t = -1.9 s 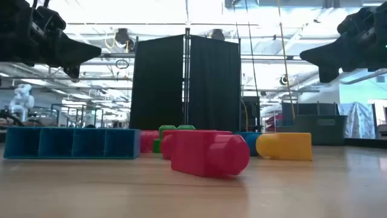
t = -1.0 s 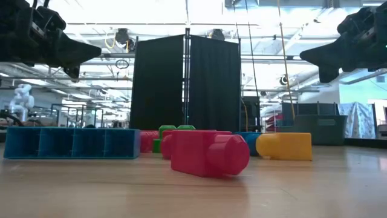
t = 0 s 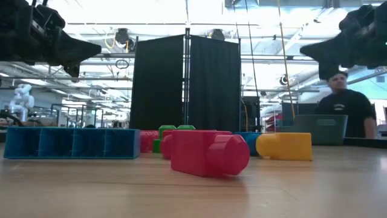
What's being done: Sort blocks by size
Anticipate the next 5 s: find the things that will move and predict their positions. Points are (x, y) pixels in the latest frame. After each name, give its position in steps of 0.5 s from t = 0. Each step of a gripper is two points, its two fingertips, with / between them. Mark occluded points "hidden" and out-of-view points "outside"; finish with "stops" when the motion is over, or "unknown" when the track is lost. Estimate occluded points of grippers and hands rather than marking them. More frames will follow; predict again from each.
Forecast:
robot's left gripper: (100, 50)/(100, 50) (100, 27)/(100, 27) (111, 31)/(111, 31) (124, 44)/(124, 39) (134, 55)/(134, 51) (141, 50)/(143, 46) (135, 73)/(134, 69) (133, 73)/(131, 68) (128, 83)/(125, 78) (131, 79)/(129, 77) (132, 78)/(130, 76)
robot's right gripper: (301, 46)/(301, 46) (302, 22)/(302, 22) (283, 24)/(283, 24) (252, 39)/(252, 40) (243, 80)/(246, 83) (249, 93)/(253, 99) (250, 116)/(252, 115) (247, 113)/(246, 113) (246, 131)/(243, 128) (255, 145)/(250, 142) (253, 144)/(253, 143)

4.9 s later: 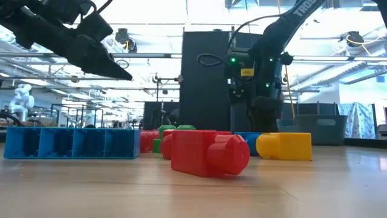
red toy block: hidden hidden hidden hidden hidden (268, 105) (281, 104) (293, 104) (305, 103) hidden hidden
robot's left gripper: (132, 78)/(130, 76) (132, 78)/(130, 76) (131, 79)/(129, 78) (131, 80)/(128, 79) (131, 80)/(128, 79) (131, 79)/(129, 78) (131, 79)/(129, 78) (130, 81)/(128, 80) (129, 83)/(127, 82) (126, 87)/(124, 86) (124, 90)/(122, 89)
robot's right gripper: (254, 147)/(253, 145) (251, 134)/(257, 135) (256, 141)/(264, 139) (257, 142)/(261, 141) (259, 138)/(263, 138) (262, 103)/(267, 104) (280, 95)/(286, 95) (291, 98)/(297, 97) (297, 105)/(303, 104) (298, 119)/(304, 117) (299, 123)/(305, 121)

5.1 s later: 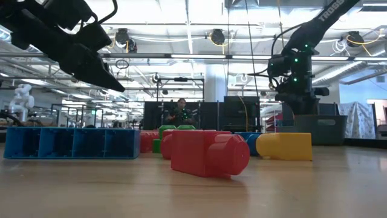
robot's left gripper: (124, 90)/(122, 89) (124, 90)/(122, 90) (124, 90)/(122, 90) (125, 89)/(123, 88) (127, 86)/(124, 85) (128, 84)/(126, 82) (119, 96)/(116, 94) (119, 93)/(115, 90) (122, 90)/(117, 86) (120, 93)/(115, 89) (119, 94)/(114, 91)
robot's right gripper: (299, 123)/(305, 121) (297, 123)/(305, 121) (267, 107)/(275, 108) (242, 95)/(248, 97) (209, 77)/(214, 82) (176, 90)/(182, 93) (169, 110)/(175, 111) (191, 118)/(198, 118) (215, 126)/(230, 125) (211, 148)/(230, 146) (213, 145)/(224, 144)

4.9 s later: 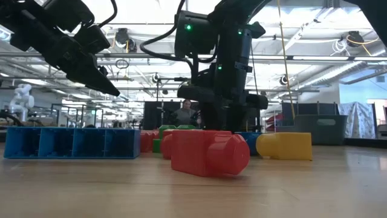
small blue toy block: hidden hidden (250, 96) (278, 105) (301, 113) hidden hidden hidden hidden hidden hidden
robot's left gripper: (119, 94)/(114, 91) (118, 94)/(114, 91) (118, 95)/(114, 92) (117, 96)/(112, 93) (117, 96)/(113, 92) (117, 96)/(113, 92) (117, 97)/(112, 93) (120, 92)/(116, 89) (122, 90)/(118, 86) (127, 83)/(123, 78) (129, 79)/(125, 74)
robot's right gripper: (212, 145)/(225, 144) (217, 136)/(227, 135) (248, 99)/(255, 97) (288, 101)/(295, 98) (296, 121)/(303, 119) (300, 122)/(309, 119) (294, 118)/(304, 115) (254, 88)/(262, 91) (226, 69)/(233, 78) (215, 60)/(224, 79) (245, 65)/(247, 76)

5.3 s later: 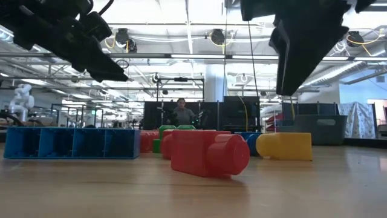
yellow toy block: (285, 146) (285, 146) (275, 146) (267, 145) (258, 120) (271, 97) (292, 105) (299, 110) hidden hidden hidden
blue toy block: (248, 144) (248, 144) (244, 144) (238, 143) stops
robot's left gripper: (126, 78)/(121, 72) (122, 91)/(115, 86) (126, 99)/(120, 95) (129, 98)/(124, 95) (128, 98)/(123, 95) (128, 99)/(122, 95) (128, 99)/(123, 96) (128, 100)/(123, 97) (127, 102)/(123, 101) (132, 97)/(128, 98) (136, 92)/(132, 92)
robot's right gripper: (285, 96)/(279, 95) (289, 123)/(279, 119) (286, 148)/(275, 143) (280, 155)/(275, 151) (270, 125)/(267, 124) (275, 98)/(278, 98) (293, 107)/(298, 107) (300, 114)/(307, 113) (300, 118)/(311, 116) (274, 95)/(282, 97) (261, 87)/(260, 89)

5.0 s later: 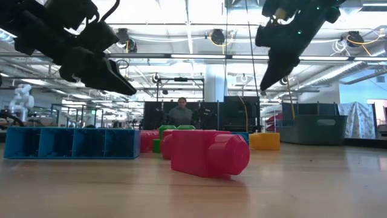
yellow toy block: (264, 141) (264, 141) (264, 141) (261, 134) (255, 116) (269, 114) (284, 111) (299, 108) (294, 123) stops
robot's right gripper: (261, 87)/(260, 89) (259, 114)/(252, 113) (267, 142)/(255, 138) (264, 149)/(259, 147) (254, 120)/(254, 121) (256, 103)/(260, 104) (279, 108)/(285, 107) (295, 113)/(302, 111) (289, 114)/(299, 112) (245, 93)/(252, 97) (234, 89)/(237, 92)

